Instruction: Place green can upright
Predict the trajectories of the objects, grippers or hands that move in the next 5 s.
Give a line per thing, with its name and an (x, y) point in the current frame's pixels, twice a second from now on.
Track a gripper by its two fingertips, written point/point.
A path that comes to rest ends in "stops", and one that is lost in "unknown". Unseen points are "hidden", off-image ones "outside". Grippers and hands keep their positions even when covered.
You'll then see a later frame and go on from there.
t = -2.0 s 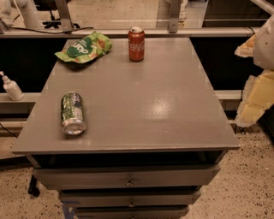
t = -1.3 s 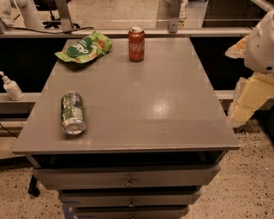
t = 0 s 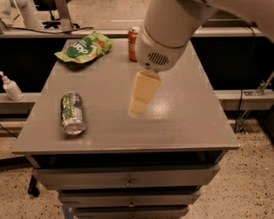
robot gripper: (134, 116)/(139, 48) (113, 113)/(123, 48) (103, 112)/(119, 49) (100, 110)/(121, 50) (92, 104)/(126, 53) (86, 96)/(138, 64) (83, 93)/(146, 73) (73, 85)/(139, 74) (61, 85)/(127, 76) (47, 88)/(114, 78) (34, 90)/(101, 80)

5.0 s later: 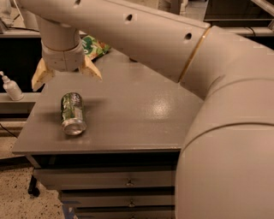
green can: (73, 113) (73, 113) (73, 113) (73, 113) (72, 113) (72, 113) (79, 103) (95, 90) (109, 76) (113, 63) (113, 52)
robot gripper: (34, 90)/(101, 80) (30, 101)/(99, 89) (27, 111)/(96, 97) (30, 115)/(94, 102) (41, 115)/(91, 104) (52, 115)/(88, 107) (63, 105)/(94, 97) (78, 90)/(107, 81) (92, 75)/(117, 65) (96, 59)/(115, 48) (97, 46)/(108, 37)

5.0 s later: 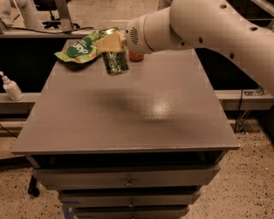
green can: (113, 52) (111, 52) (112, 53) (113, 55) (113, 56) (107, 64) (101, 73) (98, 79) (97, 83) (96, 86) (95, 88)
robot gripper: (97, 46)/(108, 37) (93, 48)/(105, 37) (95, 48)/(105, 38) (97, 49)/(105, 41) (98, 52)/(107, 43) (93, 62)/(103, 50) (86, 74)/(98, 59) (84, 79)/(95, 65) (82, 83)/(94, 69) (82, 85)/(95, 71) (80, 90)/(102, 71)

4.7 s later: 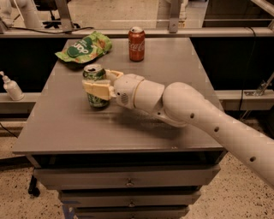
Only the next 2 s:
robot gripper: (83, 85)/(95, 72) (78, 92)/(106, 71) (80, 99)/(116, 71) (94, 103)/(131, 72) (124, 104)/(157, 73)

